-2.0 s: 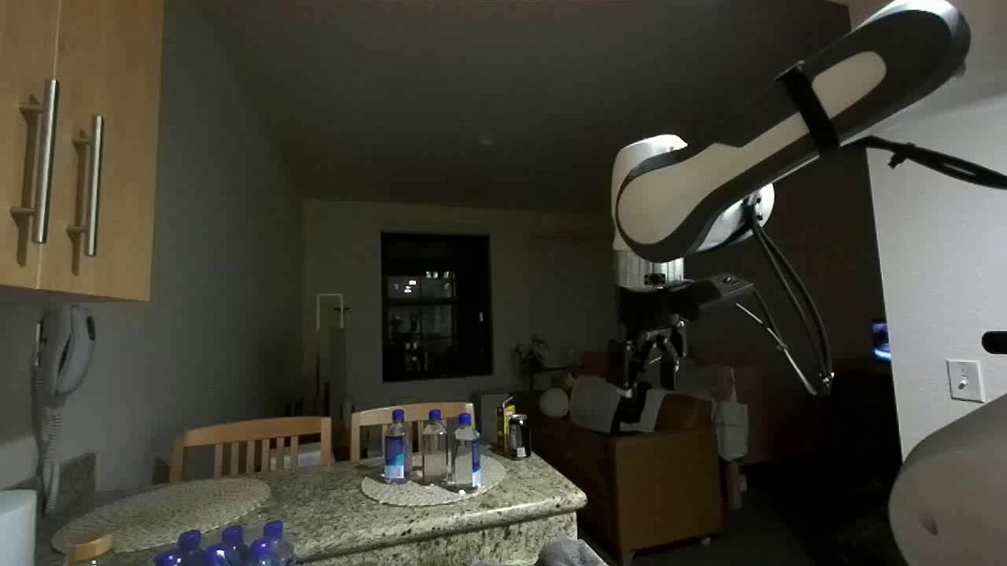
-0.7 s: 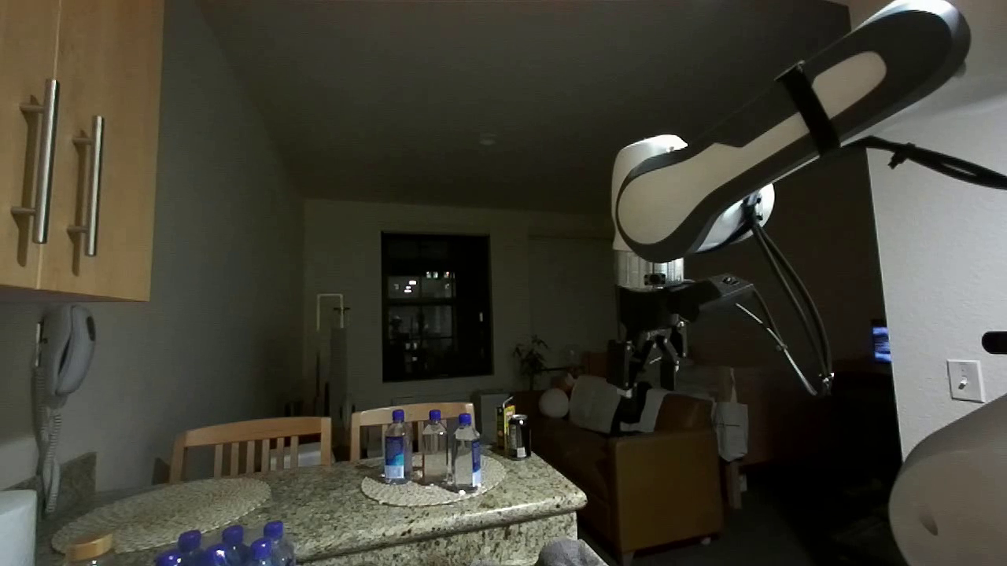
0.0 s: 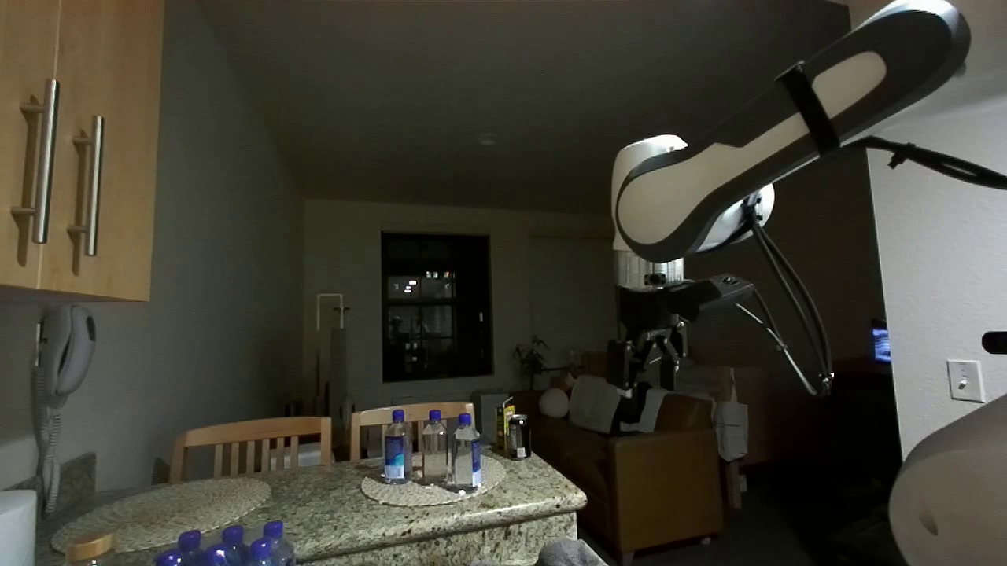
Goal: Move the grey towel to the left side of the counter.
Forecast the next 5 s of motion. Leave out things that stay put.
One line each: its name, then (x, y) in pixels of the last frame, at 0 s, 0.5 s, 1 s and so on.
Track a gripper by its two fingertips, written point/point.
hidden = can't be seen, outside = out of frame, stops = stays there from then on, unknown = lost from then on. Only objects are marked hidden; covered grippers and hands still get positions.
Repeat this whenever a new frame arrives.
gripper: (668, 389)/(632, 410) (668, 402)/(632, 425) (629, 437)/(587, 460) (616, 522)/(573, 554) (616, 524)/(572, 556) (606, 515)/(563, 544) (576, 496)/(535, 520) (573, 518)/(537, 546) (603, 536)/outside (629, 562)/outside (629, 562)/outside

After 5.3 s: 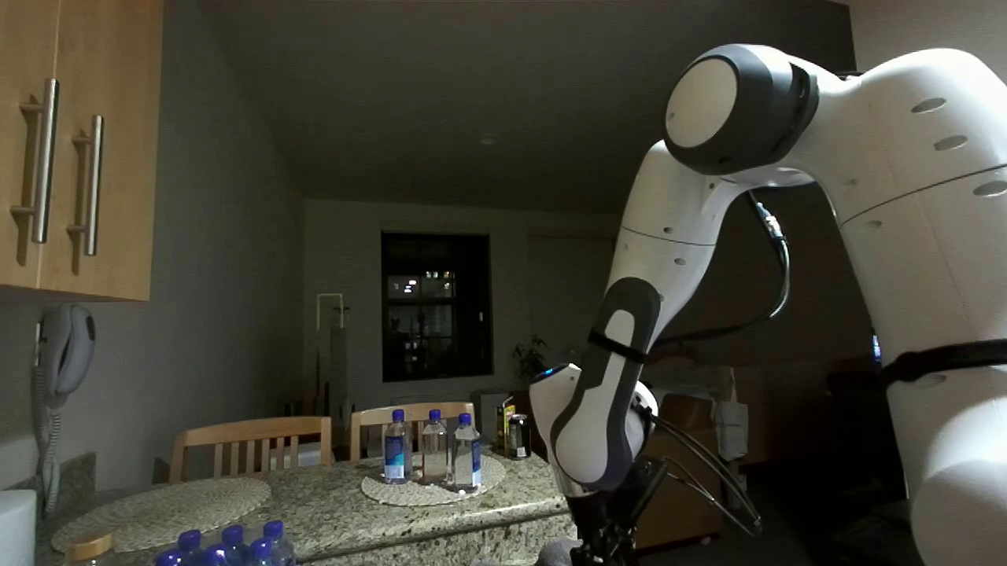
grey towel: (571, 557) (571, 557) (571, 557) (571, 557) (571, 557) (567, 558) hidden hidden hidden hidden (475, 545)
gripper: outside outside outside outside outside outside outside outside outside outside (468, 548)/(465, 551)

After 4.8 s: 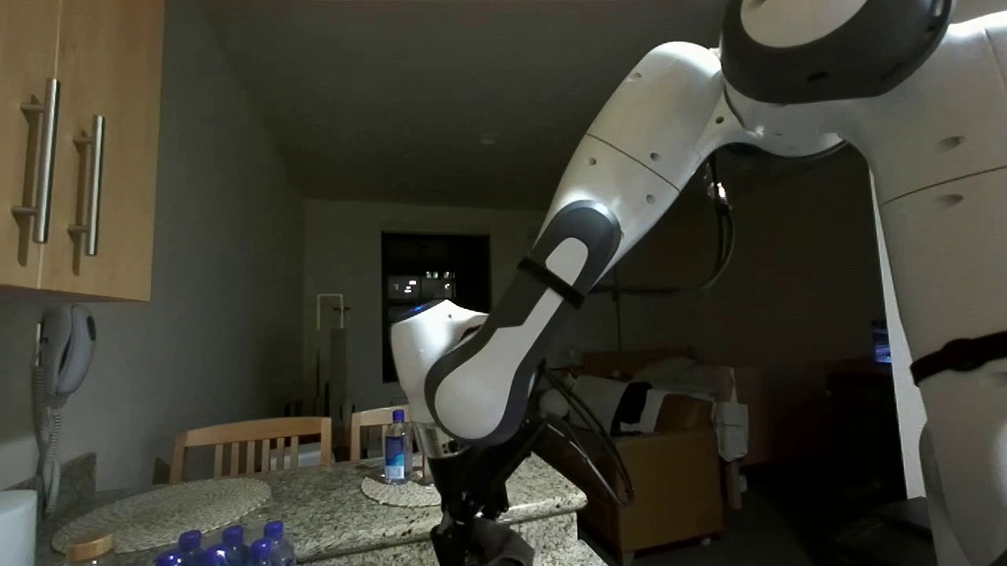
grey towel: (499, 549) (431, 547) (379, 557) hidden (315, 550) hidden hidden hidden hidden hidden hidden
gripper: (487, 555)/(485, 559) (435, 549)/(432, 553) outside outside (339, 562)/(334, 564) outside outside outside outside outside outside

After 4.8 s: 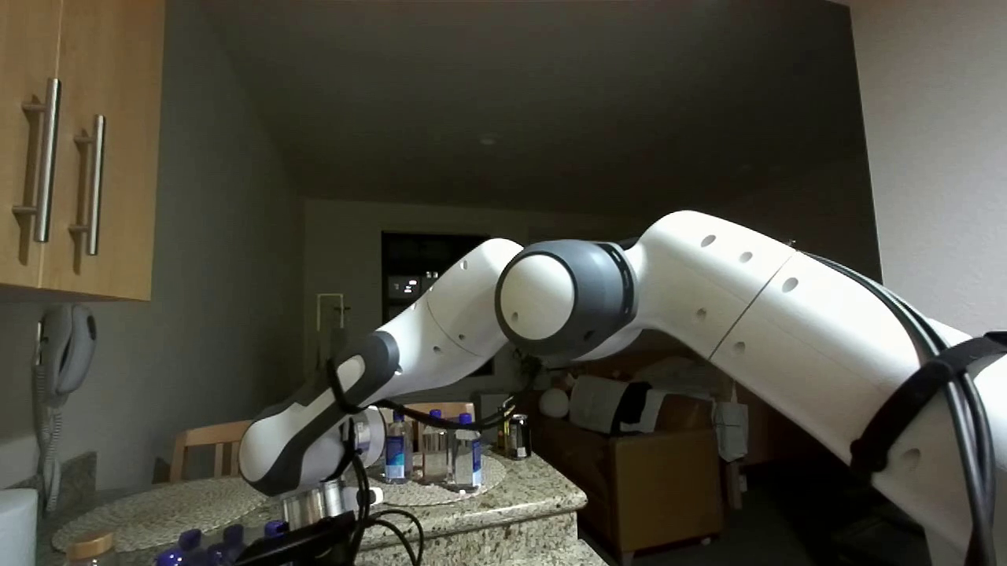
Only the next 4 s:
gripper: outside outside outside outside outside (220, 527)/(181, 508) (365, 473)/(301, 481) (463, 422)/(403, 437) (500, 398)/(446, 413)

